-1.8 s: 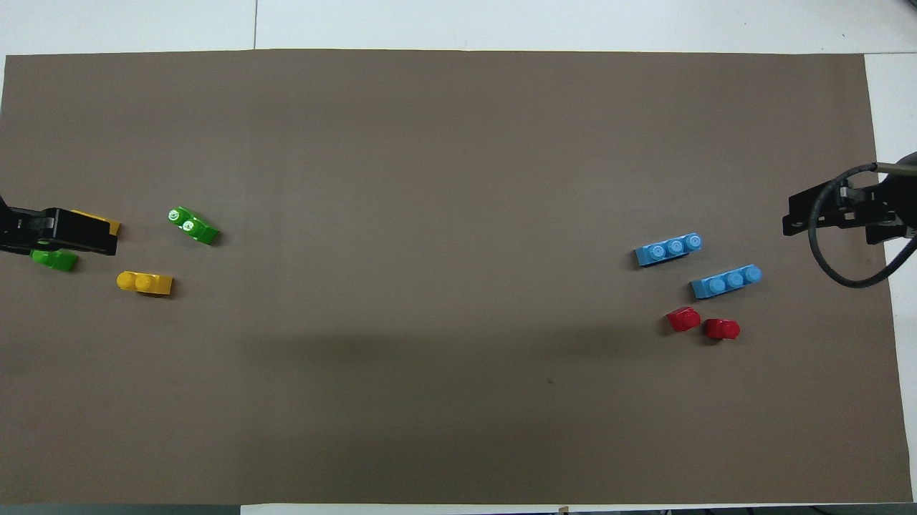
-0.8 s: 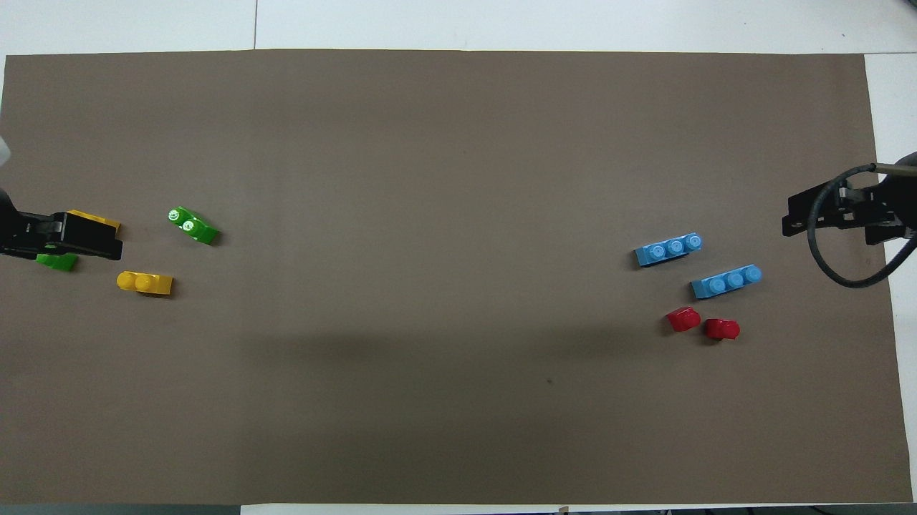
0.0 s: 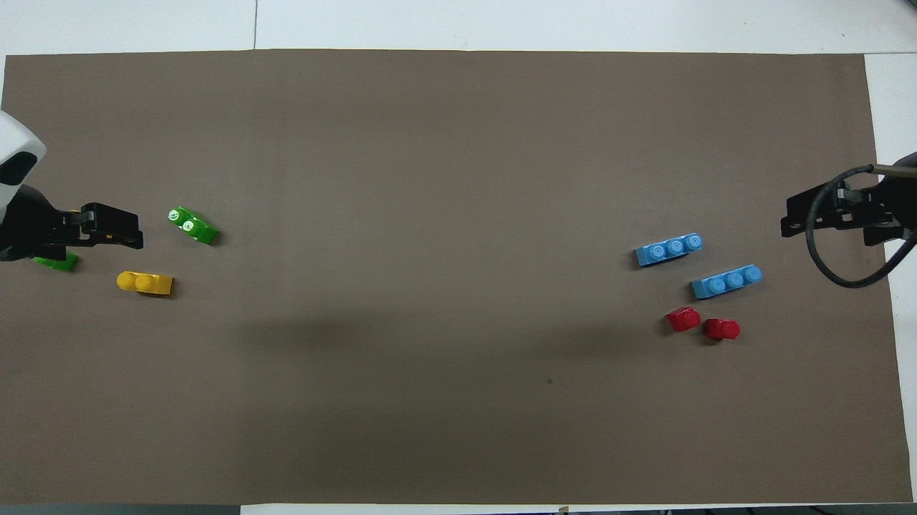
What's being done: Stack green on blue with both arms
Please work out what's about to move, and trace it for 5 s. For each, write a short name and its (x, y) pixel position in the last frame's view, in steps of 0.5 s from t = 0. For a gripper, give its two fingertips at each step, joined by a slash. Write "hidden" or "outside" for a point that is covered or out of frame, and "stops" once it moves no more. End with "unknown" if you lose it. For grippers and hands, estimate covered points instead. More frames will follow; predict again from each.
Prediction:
blue toy brick: (668, 250) (668, 250) (668, 250) (668, 250) (668, 250) (668, 250) (668, 250) (668, 250) (668, 250) (668, 250) (647, 233)
robot's left gripper: (134, 238)/(61, 251) (150, 214)/(89, 243) (159, 191)/(114, 231) (165, 181)/(131, 225) (178, 181)/(152, 225) (189, 186)/(165, 229) (194, 191)/(170, 233) (204, 199)/(176, 239) (202, 203)/(170, 242) (196, 198)/(166, 238) (190, 212)/(179, 226)
robot's right gripper: (866, 235)/(788, 228) (864, 218)/(790, 204) (799, 197)/(743, 165) (738, 212)/(705, 164) (714, 220)/(694, 167) (711, 225)/(695, 172) (707, 235)/(693, 184) (698, 254)/(682, 204) (701, 261)/(683, 213) (696, 266)/(679, 219) (685, 254)/(678, 230)

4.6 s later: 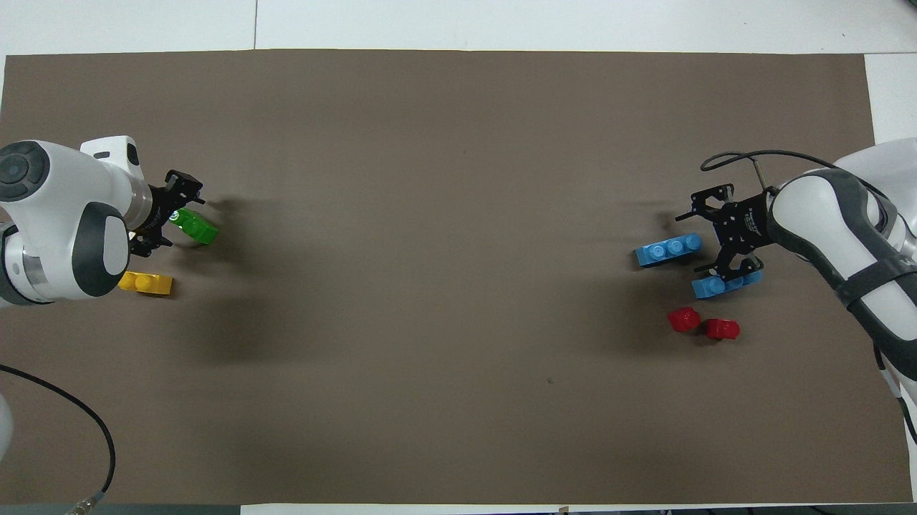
green toy brick: (193, 226) (191, 226) (189, 226) (192, 229) (241, 239) (304, 250) (385, 266) (413, 264) (423, 260) (427, 258) (431, 257)
blue toy brick: (668, 250) (644, 230) (620, 211) (575, 192) (472, 227) (453, 245) (440, 257) stops
robot's left gripper: (196, 199)/(166, 238) (190, 212)/(179, 226) (188, 209)/(178, 223) (189, 212)/(179, 229) (232, 223)/(224, 244) (286, 235)/(285, 257) (376, 257)/(376, 278) (400, 256)/(402, 275) (409, 249)/(411, 268) stops
robot's right gripper: (697, 267)/(679, 220) (684, 252)/(679, 232) (683, 219)/(679, 200) (589, 203)/(588, 183) (486, 236)/(485, 216) (470, 253)/(469, 235) (457, 264)/(455, 246) stops

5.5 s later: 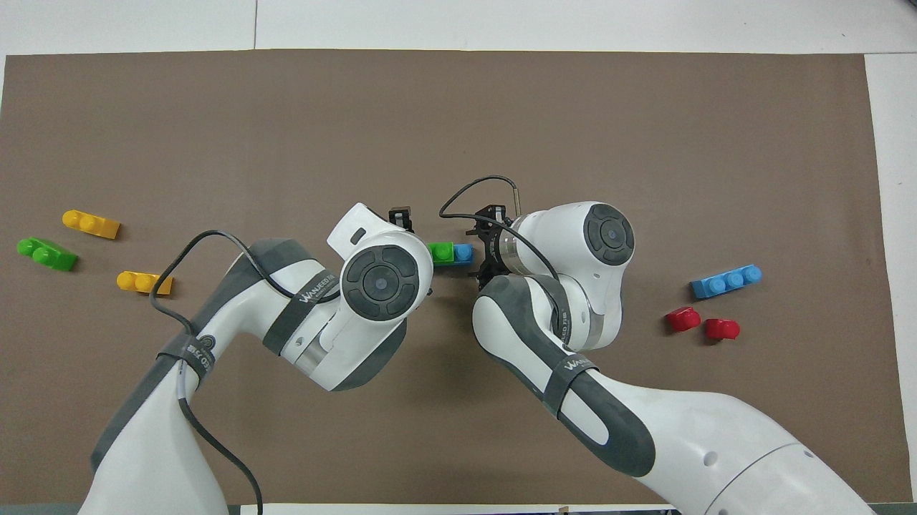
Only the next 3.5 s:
robot's left gripper: (404, 226)/(409, 279) (351, 206)/(345, 261) (279, 192)/(253, 241) (212, 194)/(166, 230) (163, 206)/(99, 224) (120, 234)/(42, 245) (119, 234)/(43, 242) (96, 219)/(18, 221)
robot's right gripper: (473, 270)/(471, 234) (522, 250)/(518, 204) (633, 227)/(605, 178) (743, 236)/(692, 199) (825, 249)/(752, 237) (875, 253)/(797, 247) (872, 255)/(794, 249) (875, 248)/(797, 242)

